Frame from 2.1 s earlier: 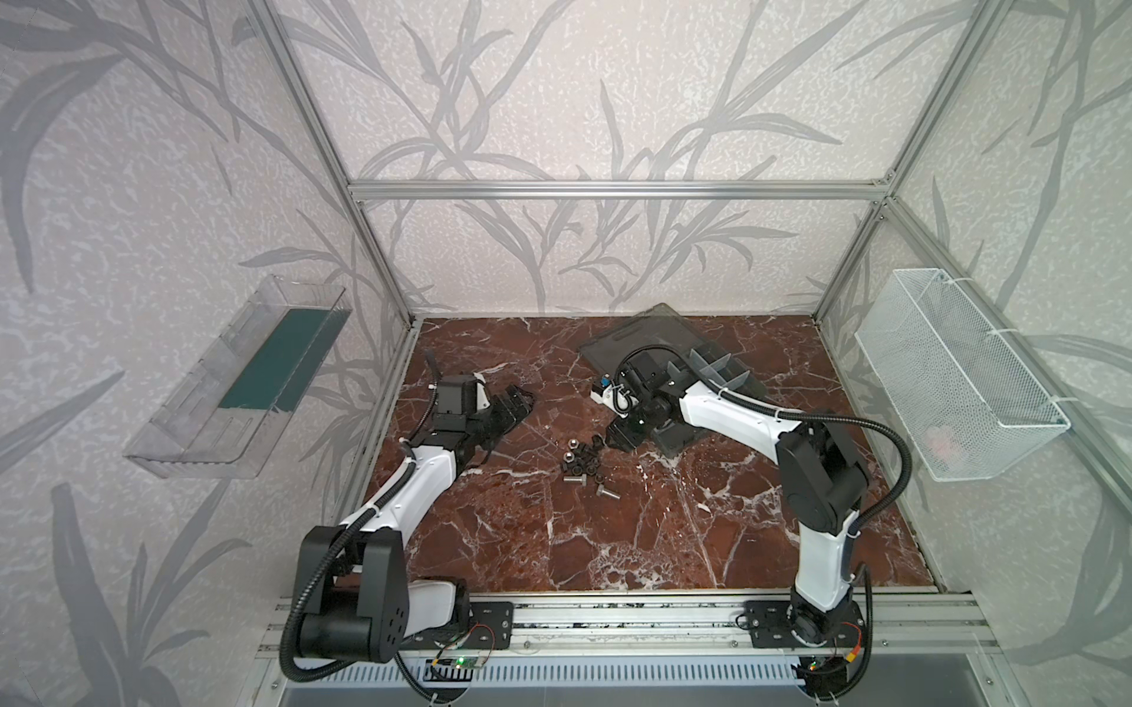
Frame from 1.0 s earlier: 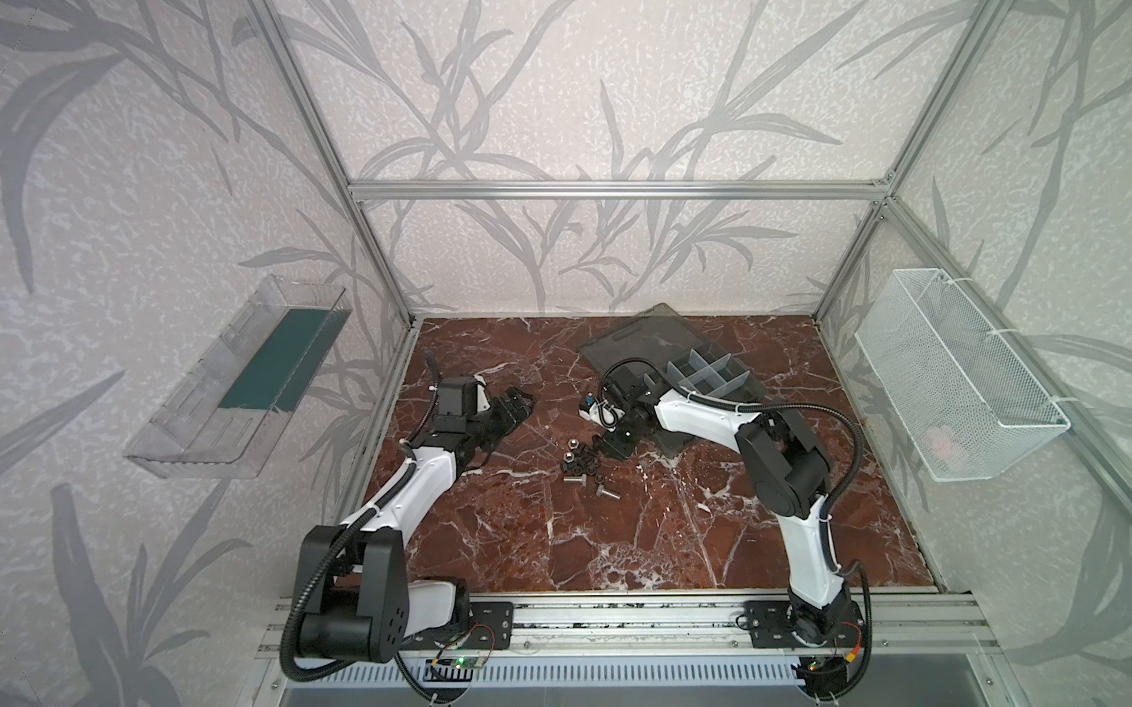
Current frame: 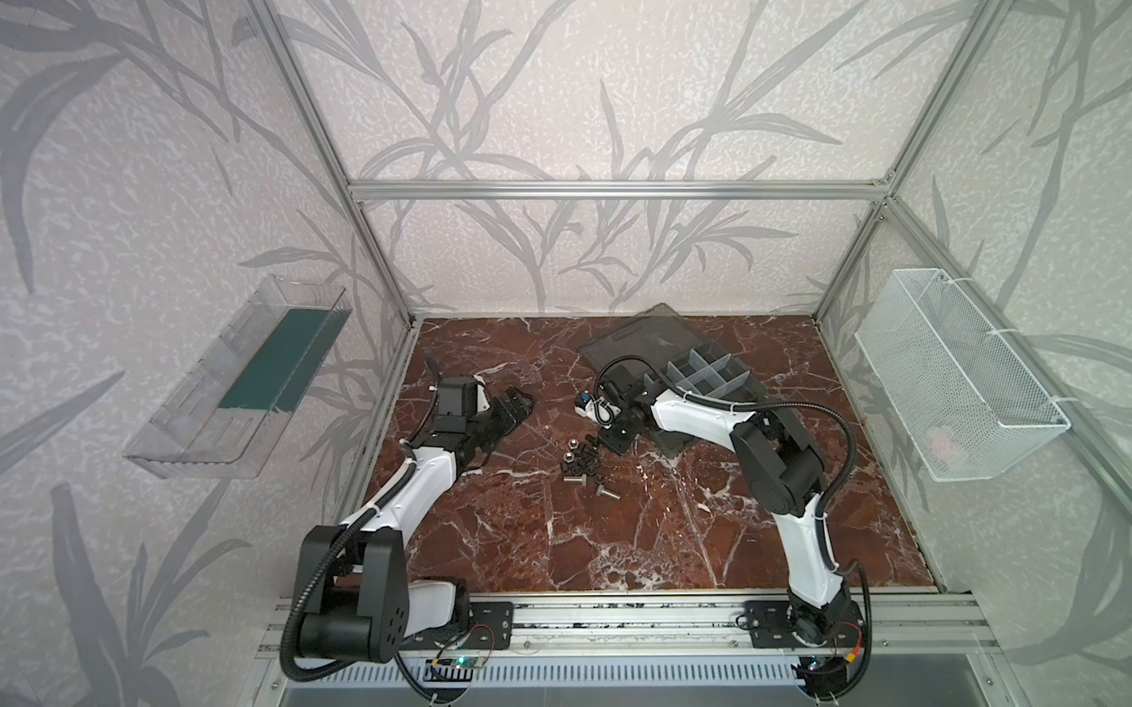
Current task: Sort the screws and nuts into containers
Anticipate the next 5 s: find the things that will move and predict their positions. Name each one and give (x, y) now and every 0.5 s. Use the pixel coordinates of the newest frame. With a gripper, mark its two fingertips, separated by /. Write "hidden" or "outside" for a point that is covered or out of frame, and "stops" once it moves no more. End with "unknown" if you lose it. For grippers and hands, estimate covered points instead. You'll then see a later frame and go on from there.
small dark fastener: (612, 449) (620, 427) (653, 397) (659, 396) (658, 398) hidden hidden hidden hidden hidden hidden
right gripper: (605, 445)/(615, 452) (614, 424)/(623, 431) (649, 395)/(656, 401) (656, 395)/(663, 400) (653, 397)/(661, 403) (650, 400)/(660, 407) (643, 408)/(654, 417) (630, 442)/(643, 452) (608, 474)/(624, 484) (600, 491)/(615, 502) (594, 497)/(610, 507)

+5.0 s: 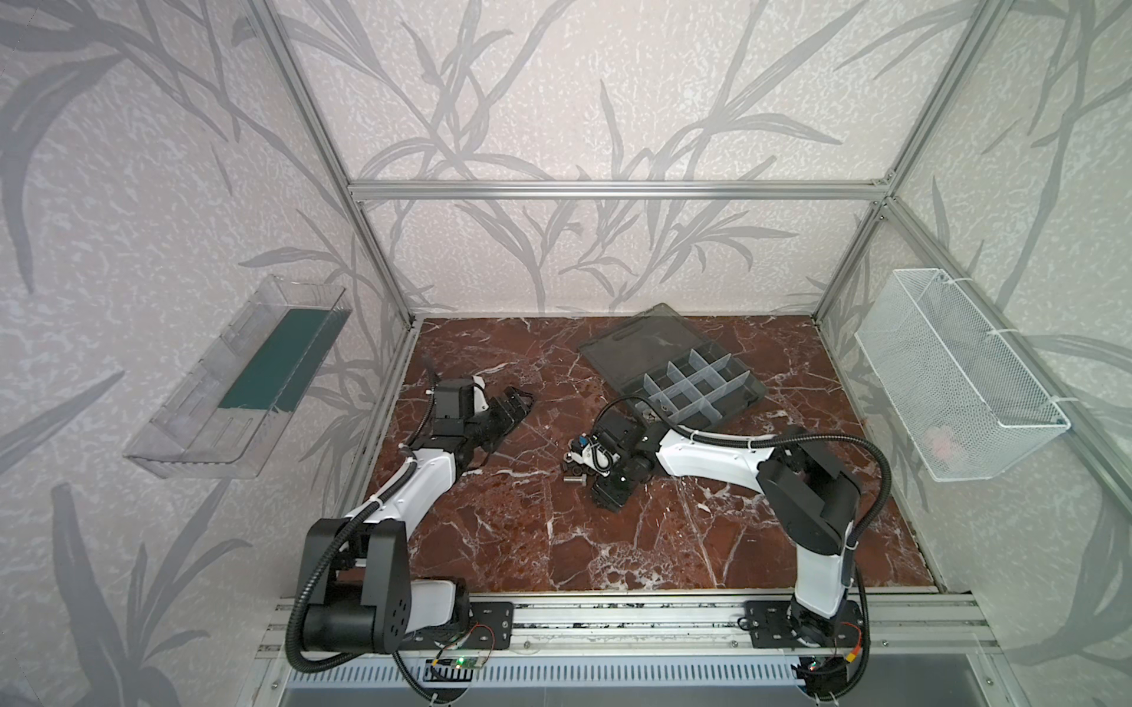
right gripper: (594, 497)/(610, 507) (594, 493)/(605, 500) (596, 491)/(607, 498) (623, 449)/(633, 456) (685, 408)/(692, 415) (688, 416)/(696, 423) (689, 417)/(696, 424) (686, 418)/(693, 426) (681, 415)/(692, 426) (659, 411)/(670, 422) (606, 453)/(618, 463)

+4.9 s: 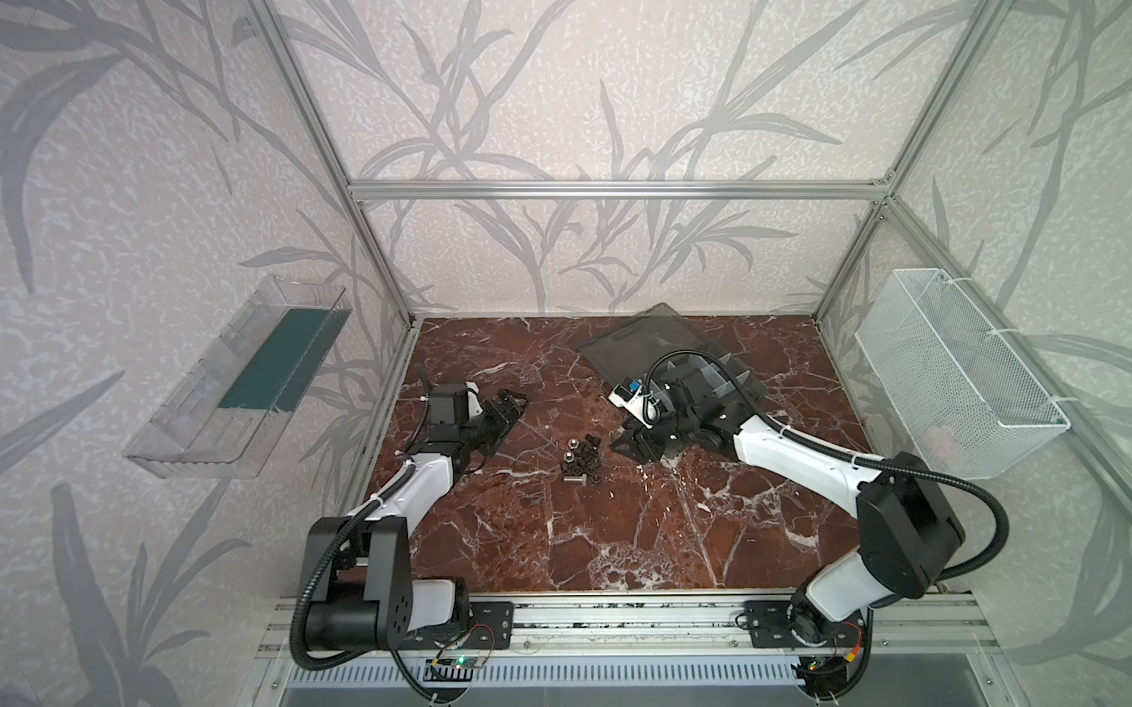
right gripper: (612, 445)/(624, 456) (582, 483)/(594, 493) (579, 484)/(593, 494) (577, 486)/(591, 495) (577, 487)/(590, 495) (575, 494)/(586, 503) (575, 492)/(584, 500) (583, 487)/(592, 494) (628, 432)/(636, 439) (681, 424)/(688, 431) (688, 422)/(696, 430)

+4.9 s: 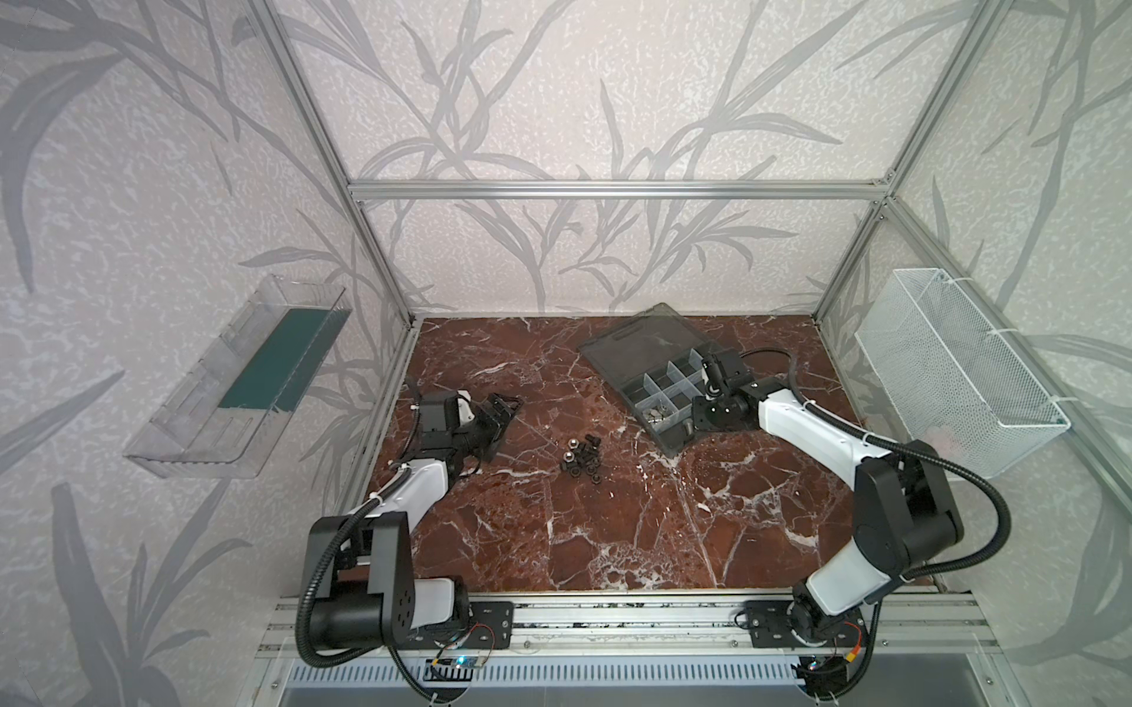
right gripper: (690, 422)/(697, 430) (682, 422)/(691, 431) (672, 408)/(683, 418) (631, 434)/(643, 445) (591, 454)/(604, 464) (588, 457)/(602, 467) (591, 471)/(605, 482) (588, 484)/(602, 495) (587, 483)/(599, 492) stops

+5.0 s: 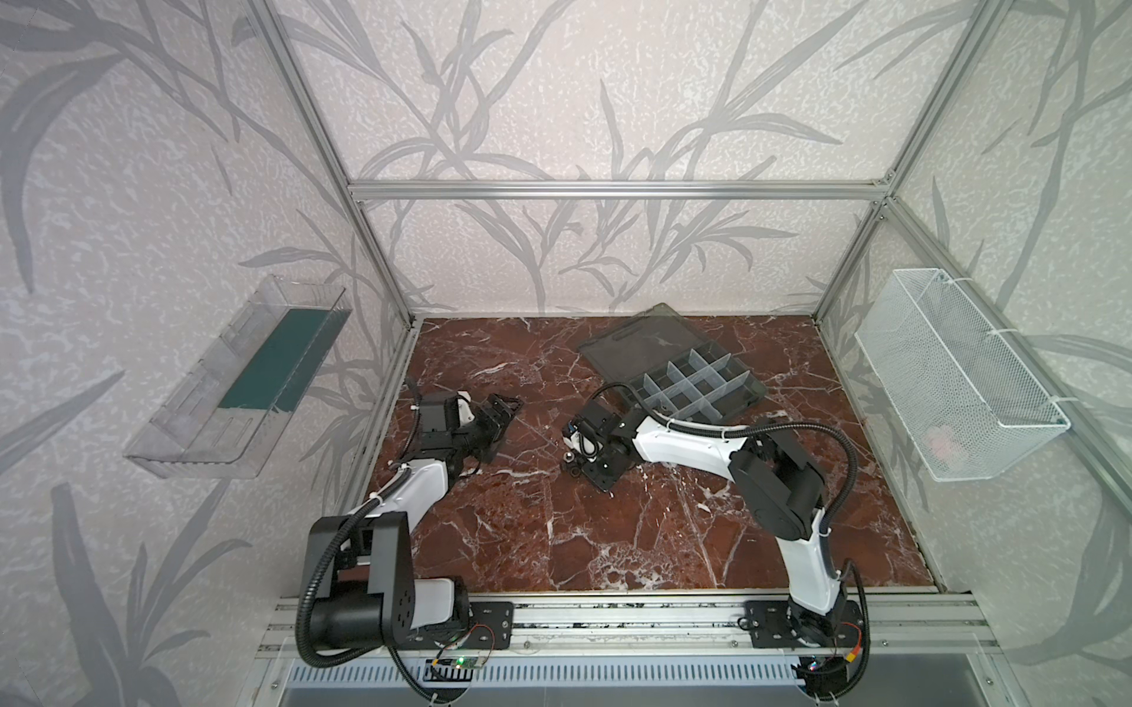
right gripper: (589, 477)/(598, 484) (627, 438)/(636, 446) (670, 396)/(677, 402) (680, 387)/(687, 392) (676, 388)/(686, 395) (637, 411)/(650, 420) (601, 447)/(616, 458) (593, 457)/(607, 467) stops

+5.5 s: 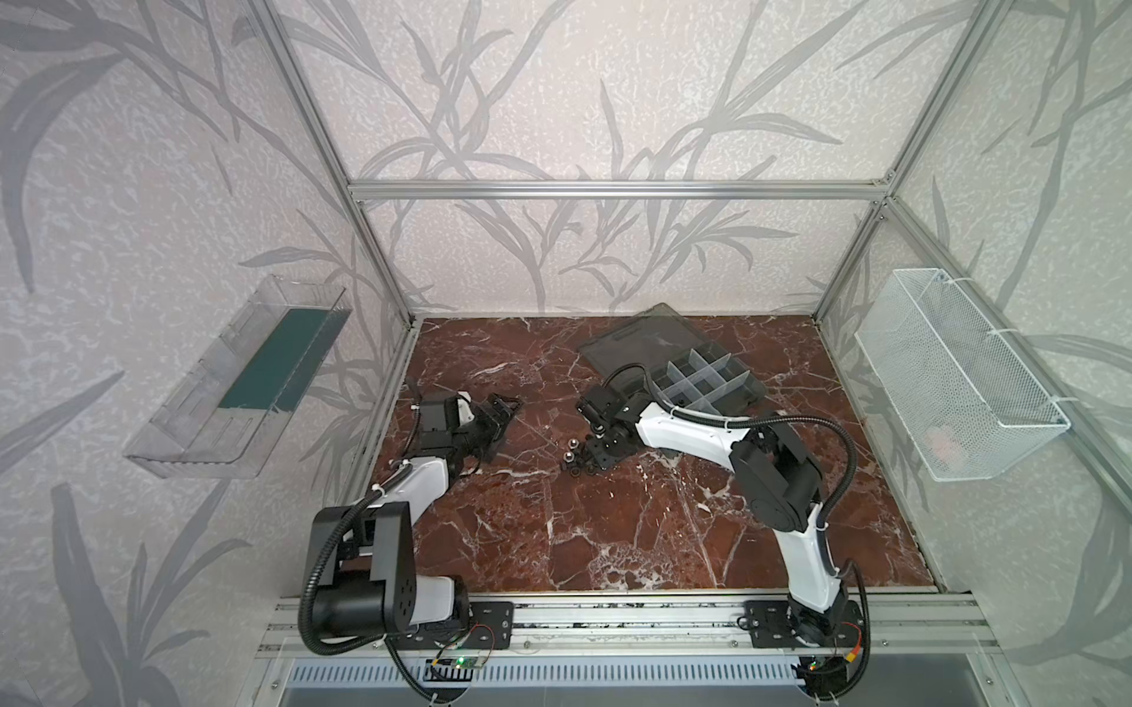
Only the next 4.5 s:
right gripper: (592, 463)/(603, 470) (607, 463)/(617, 470) (604, 462)/(617, 472) (603, 467)/(616, 476) (606, 470)/(615, 477) (607, 462)/(616, 469) (626, 437)/(636, 443) (676, 389)/(685, 394) (670, 390)/(680, 398) (663, 389)/(676, 398)

